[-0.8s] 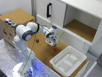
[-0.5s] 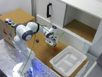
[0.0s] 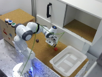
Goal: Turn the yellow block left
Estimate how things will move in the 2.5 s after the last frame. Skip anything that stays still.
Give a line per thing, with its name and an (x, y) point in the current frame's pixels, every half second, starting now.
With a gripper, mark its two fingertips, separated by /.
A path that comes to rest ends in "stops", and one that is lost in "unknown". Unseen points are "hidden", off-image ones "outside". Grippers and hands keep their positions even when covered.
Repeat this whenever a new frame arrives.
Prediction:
yellow block: (50, 45) (50, 44) (48, 44) (47, 44) (48, 45) (48, 45)
gripper: (52, 43)/(50, 42) (52, 42)/(50, 42) (51, 42)/(49, 43) (49, 42)/(48, 43) (51, 40)/(48, 43) (52, 39)/(47, 40)

